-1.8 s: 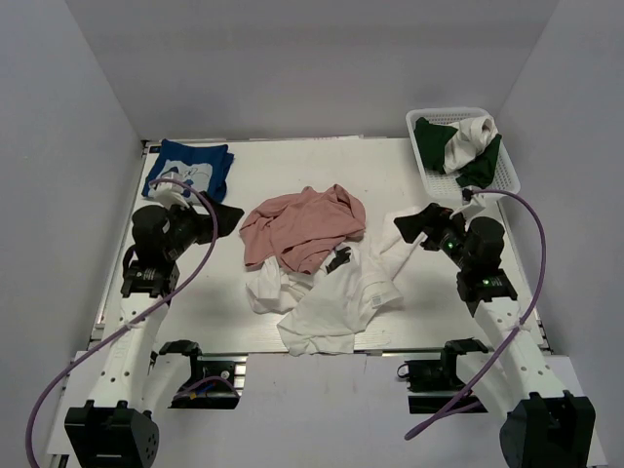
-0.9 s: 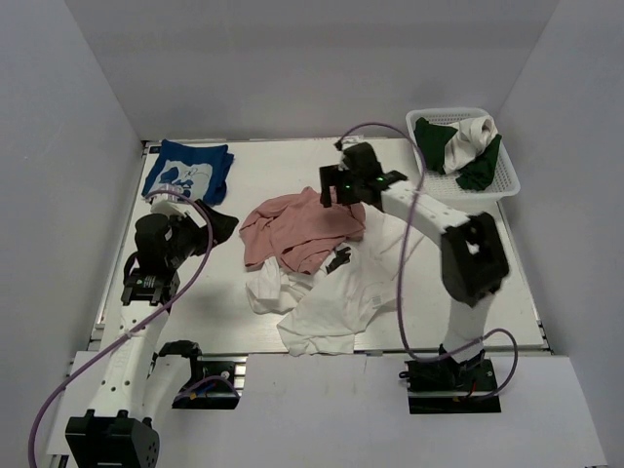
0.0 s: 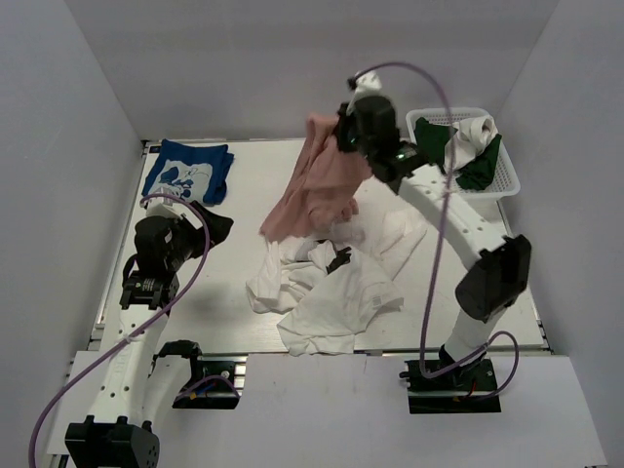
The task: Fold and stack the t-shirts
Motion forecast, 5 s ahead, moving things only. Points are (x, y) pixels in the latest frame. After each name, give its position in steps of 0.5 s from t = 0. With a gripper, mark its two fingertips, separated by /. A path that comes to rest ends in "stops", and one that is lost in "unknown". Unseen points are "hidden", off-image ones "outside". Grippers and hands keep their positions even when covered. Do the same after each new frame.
pink t-shirt: (320, 183) (421, 115) (466, 128) (465, 146) (464, 154) stops
white t-shirt with black print: (334, 296) (334, 296) (334, 296) (334, 296) (333, 296) (331, 258) (354, 127) (464, 119) (475, 140) (473, 145) (473, 145)
robot's left gripper: (207, 234)/(230, 220) (208, 235)/(231, 221) (211, 239)/(234, 223) (212, 243)/(235, 227) (221, 251)/(242, 235) (220, 250)/(241, 235) (219, 253)/(241, 237) (220, 262)/(242, 245) (224, 265)/(246, 249) (283, 253)/(308, 250) (321, 262)/(326, 262)
robot's right gripper: (338, 130)/(339, 130) (451, 49)/(453, 49) (480, 84)/(485, 85) (403, 153)/(433, 156) (329, 279)/(357, 270) (333, 232)/(334, 232) (389, 81)/(391, 81) (492, 56)/(494, 57) (458, 145)/(486, 150) (411, 165)/(441, 173) (398, 224)/(426, 234)

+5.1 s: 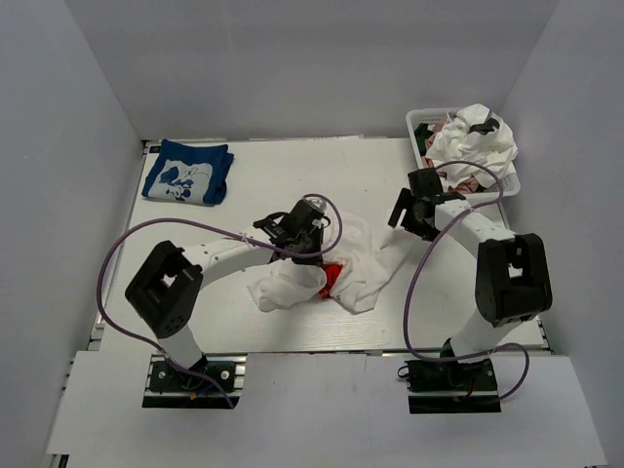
white t-shirt with red Coca-Cola print: (337, 259) (321, 256) (318, 225) (323, 212) (322, 276) (324, 278) (325, 266) (322, 250) (319, 242) stops
robot's left gripper: (320, 261)/(320, 261) (293, 252)/(293, 252) (259, 204)/(259, 204) (201, 185)/(201, 185) (235, 209)/(268, 198) (232, 253)/(262, 241) (258, 268)/(287, 261) (256, 222)/(283, 214) (227, 270)/(256, 256) (222, 308)/(249, 290) (243, 287)/(243, 287)
robot's right gripper: (396, 226)/(423, 237) (405, 238)/(408, 240) (429, 174)/(429, 174) (518, 132)/(518, 132) (394, 171)/(415, 177) (385, 223)/(414, 229) (363, 258)/(391, 261) (351, 211)/(377, 215) (377, 244)/(405, 253) (388, 281)/(416, 292) (395, 287)/(424, 298)

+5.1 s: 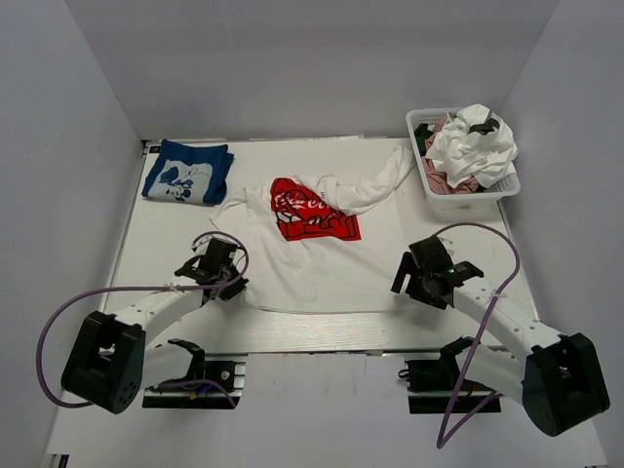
white t-shirt with red Coca-Cola print: (319, 245) (318, 240) (317, 219) (331, 197) (341, 239) (326, 283) (313, 286) (313, 282) (314, 269) (310, 252) (309, 253)
robot's left gripper: (243, 288)/(243, 288) (243, 290)/(243, 290) (248, 229)/(248, 229) (185, 123)/(185, 123) (98, 141)/(98, 141) (239, 123)/(239, 123) (238, 185)/(266, 178) (227, 275)/(255, 262) (232, 264)/(260, 253) (269, 174)/(295, 170) (259, 194)/(287, 191)
robot's right gripper: (397, 289)/(426, 300) (397, 297)/(399, 298) (398, 215)/(398, 215) (493, 108)/(493, 108) (592, 138)/(592, 138) (403, 136)/(403, 136) (371, 190)/(396, 196) (349, 190)/(374, 190) (363, 207)/(388, 212) (370, 267)/(396, 276) (369, 239)/(398, 246)

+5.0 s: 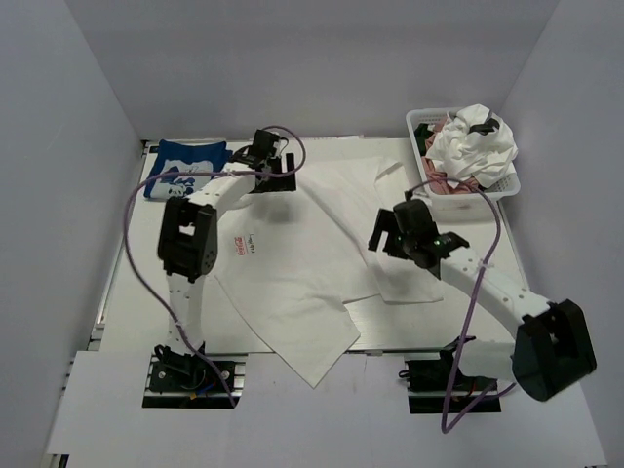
white t-shirt with red Coca-Cola print: (309, 253) (309, 253) (310, 235) (307, 239) (307, 242) (299, 255) (294, 262) (294, 262) (293, 262) (291, 262) (295, 253)
robot's left gripper: (262, 191)/(290, 189) (231, 236)/(259, 229) (229, 198)/(255, 191) (231, 216)/(260, 211) (231, 259)/(260, 250) (205, 297)/(231, 279) (211, 248)/(238, 232) (220, 247)/(246, 234) (215, 241)/(241, 228) (216, 240)/(243, 229) (226, 226)/(253, 215)
robot's right gripper: (370, 242)/(399, 249) (366, 221)/(394, 225) (379, 225)/(405, 231) (382, 240)/(411, 245) (381, 221)/(410, 223) (385, 223)/(413, 223) (366, 228)/(393, 224) (377, 225)/(404, 222) (423, 231)/(452, 236) (398, 219)/(426, 224) (366, 245)/(394, 247)

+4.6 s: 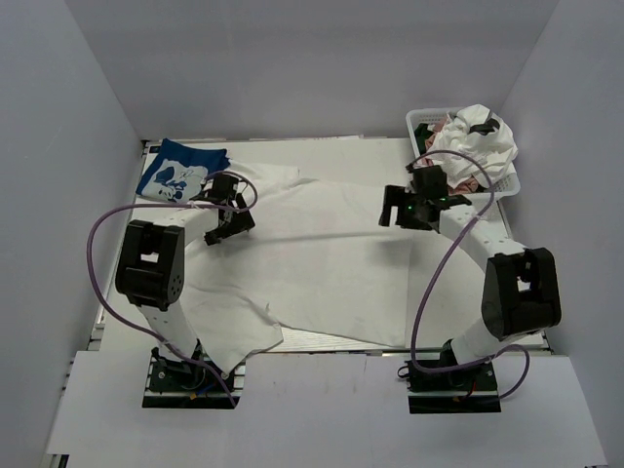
white t-shirt with red Coca-Cola print: (291, 262) (296, 251) (302, 239) (304, 227) (304, 227) (304, 227) (304, 227) (304, 226) (305, 228) (309, 231) (314, 227)
robot's left gripper: (219, 240)/(246, 229) (228, 224)/(254, 213) (240, 198)/(266, 189) (234, 207)/(260, 198) (215, 302)/(241, 282) (223, 344)/(246, 320) (222, 346)/(236, 330) (228, 326)/(228, 326) (233, 327)/(233, 327) (242, 341)/(242, 341) (255, 280)/(255, 280)
robot's right gripper: (381, 222)/(408, 225) (368, 241)/(395, 244) (380, 209)/(406, 213) (377, 194)/(404, 193) (375, 223)/(403, 226) (386, 233)/(413, 242) (387, 241)/(414, 251) (395, 283)/(422, 294) (407, 294)/(408, 295) (422, 304)/(422, 304) (413, 273)/(413, 273)

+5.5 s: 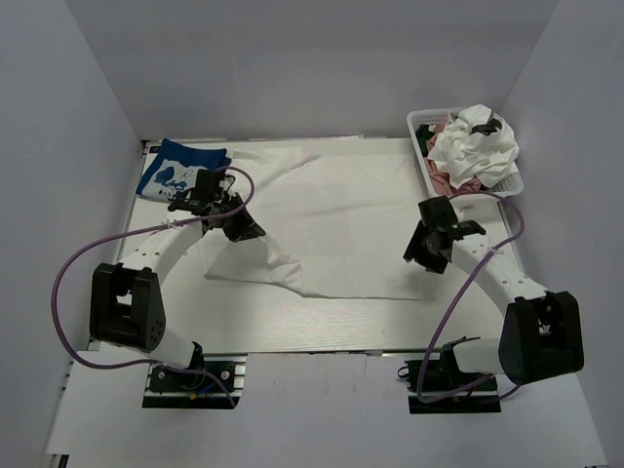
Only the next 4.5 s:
white t-shirt with red Coca-Cola print: (315, 222) (315, 222) (316, 220) (316, 207) (316, 199) (316, 197) (316, 206) (317, 236) (319, 268) (317, 272)
robot's left gripper: (263, 233)/(263, 233) (262, 237)/(262, 237) (260, 232)/(260, 232) (255, 196)/(255, 196) (244, 176)/(244, 176) (234, 185)/(257, 171) (237, 229)/(259, 215) (231, 295)/(254, 276) (216, 257)/(241, 237) (200, 220)/(225, 203)
robot's right gripper: (409, 260)/(427, 268) (421, 295)/(436, 302) (428, 288)/(428, 288) (427, 238)/(427, 238) (423, 215)/(423, 215) (398, 212)/(425, 222) (376, 219)/(401, 226) (385, 270)/(410, 279) (380, 243)/(407, 251) (354, 246)/(382, 249)

